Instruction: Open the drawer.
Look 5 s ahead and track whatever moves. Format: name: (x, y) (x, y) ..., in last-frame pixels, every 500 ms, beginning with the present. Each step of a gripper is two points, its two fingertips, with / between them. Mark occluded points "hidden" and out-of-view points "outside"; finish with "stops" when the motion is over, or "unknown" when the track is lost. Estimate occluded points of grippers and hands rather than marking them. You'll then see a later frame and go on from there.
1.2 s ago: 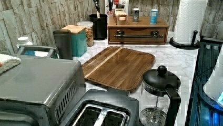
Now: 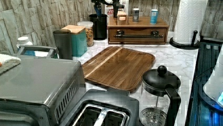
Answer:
black robot gripper: (99, 18)/(115, 17) (110, 21)/(120, 18) (121, 23)/(125, 19) (129, 26)/(130, 20) (136, 30)/(135, 23) (139, 35)/(136, 27) (143, 37)/(141, 30) (141, 39)/(140, 32) (139, 41)/(138, 34) (138, 43)/(137, 36) (140, 45)/(138, 37)

